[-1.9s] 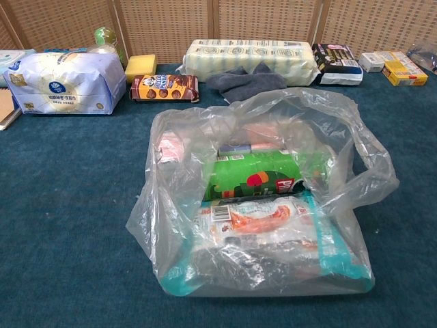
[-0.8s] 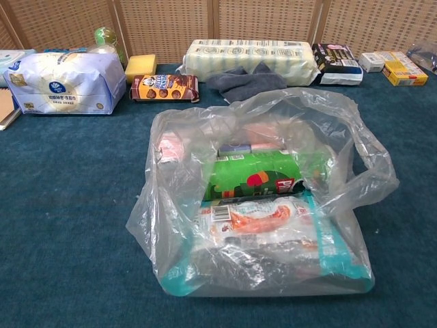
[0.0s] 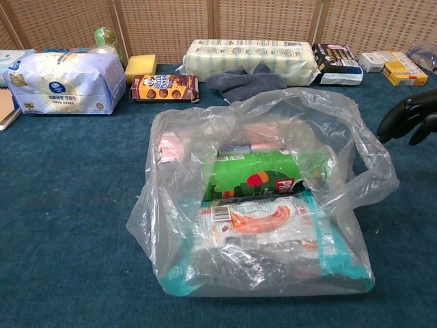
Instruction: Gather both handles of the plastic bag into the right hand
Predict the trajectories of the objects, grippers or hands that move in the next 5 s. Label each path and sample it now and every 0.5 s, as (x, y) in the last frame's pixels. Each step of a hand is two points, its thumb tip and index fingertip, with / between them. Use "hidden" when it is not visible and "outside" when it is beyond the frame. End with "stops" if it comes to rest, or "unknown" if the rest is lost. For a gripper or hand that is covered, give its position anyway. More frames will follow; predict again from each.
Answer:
clear plastic bag: (263, 198) (262, 197) (259, 196) (257, 192) (258, 182) (261, 163) (265, 178) (268, 175) (269, 171) (268, 158) (270, 140)
teal and white snack packet: (266, 245) (266, 245) (266, 245) (266, 245) (266, 244) (266, 239) (266, 244) (266, 244) (266, 242) (266, 238) (266, 230)
right robot hand: (426, 121)/(378, 138) (374, 126)/(343, 135) (340, 118)/(319, 137) (348, 38)/(298, 101) (377, 0)/(286, 44) (382, 0)/(295, 0) (372, 0)/(282, 25) (362, 0)/(266, 24) (378, 0)/(296, 14) (389, 0)/(318, 0) (403, 0)/(331, 0)

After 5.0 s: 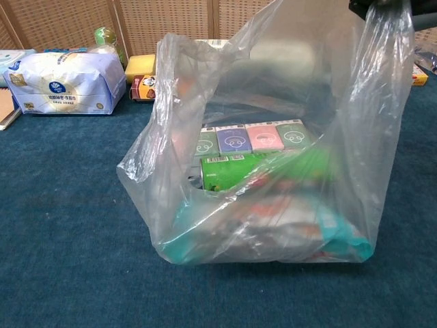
clear plastic bag: (270, 140) (265, 141) (257, 142) (254, 146) (253, 149) (252, 150) (252, 150) (253, 150) (257, 148) (260, 148) (260, 147)
left robot hand: outside outside (5, 57)/(42, 0) (12, 60)/(51, 1) (40, 71)/(83, 8) (55, 79)/(99, 14) (77, 90)/(125, 22) (119, 107)/(172, 32) (163, 98)/(209, 33) (178, 79)/(214, 37) (183, 78)/(194, 58)
right robot hand: (403, 0)/(331, 0) (389, 0)/(314, 0) (367, 0)/(285, 0) (357, 0)/(276, 0) (351, 0)/(271, 0) (349, 0)/(269, 0) (348, 0)/(268, 0) (350, 0)/(268, 0) (353, 0)/(271, 0) stops

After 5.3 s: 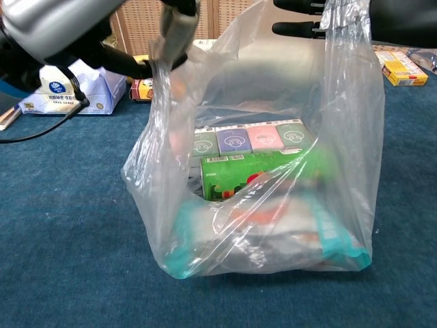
clear plastic bag: (259, 146) (253, 131) (249, 137) (251, 133) (257, 123) (265, 115) (270, 112) (272, 113) (272, 116) (272, 117) (269, 119)
teal and white snack packet: (266, 234) (265, 230) (266, 233) (266, 232) (266, 229) (267, 224) stops
left robot hand: (186, 57)/(164, 64) (154, 0)/(147, 0) (172, 25)/(178, 0) (181, 15)/(188, 0) outside outside outside outside outside outside outside
right robot hand: (355, 0)/(273, 0) (358, 0)/(274, 0) (358, 0)/(275, 0) (361, 0)/(276, 0) (371, 0)/(276, 0) (380, 0)/(279, 0) (382, 0)/(282, 0) (382, 0)/(279, 0) (380, 0)/(275, 0) (371, 0)/(265, 0) (352, 0)/(244, 0)

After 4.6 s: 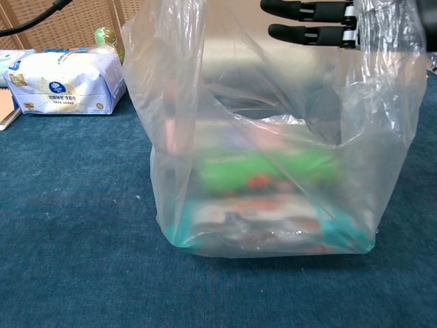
clear plastic bag: (272, 118) (268, 120) (270, 120) (270, 121) (268, 123) (268, 125) (268, 127) (270, 128) stops
right robot hand: (369, 0)/(263, 0) (348, 0)/(239, 0) (345, 0)/(236, 0) (339, 0)/(230, 0) (331, 0)/(220, 0) (322, 0)/(209, 0) (315, 0)/(204, 0) (316, 0)/(205, 0) (323, 0)/(212, 0) (329, 0)/(220, 0) (324, 0)/(213, 0)

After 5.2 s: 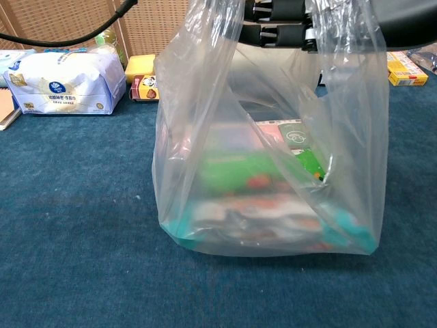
right robot hand: (321, 0)/(208, 0) (314, 0)/(206, 0) (314, 0)/(205, 0) (321, 0)/(208, 0) (310, 0)/(201, 0) (310, 0)/(204, 0) (316, 0)/(213, 0) (320, 0)/(223, 0) (322, 0)/(237, 0) (323, 0)/(252, 0) (329, 0)/(265, 0)

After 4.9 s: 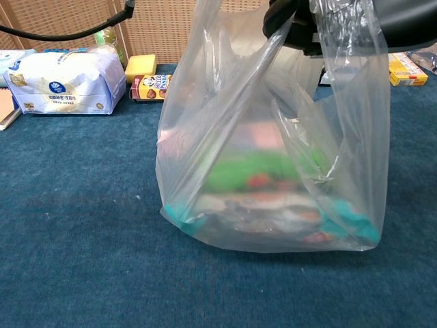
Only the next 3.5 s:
clear plastic bag: (276, 124) (277, 124) (276, 123) (277, 123) (277, 121) (281, 112) (284, 99) (284, 84)
green Pringles can: (268, 175) (268, 175) (268, 175) (268, 175) (268, 175) (268, 174) (271, 171) (277, 160)
multicolored pocket tissue pack: (234, 143) (234, 143) (234, 143) (234, 143) (234, 143) (236, 143) (243, 139) (252, 130)
teal and white snack packet: (270, 220) (270, 220) (270, 220) (270, 220) (270, 218) (273, 211) (274, 194) (277, 174)
right robot hand: (328, 0)/(263, 0) (333, 0)/(272, 0) (332, 0)/(272, 0) (334, 0)/(277, 0) (333, 0)/(277, 0) outside outside outside

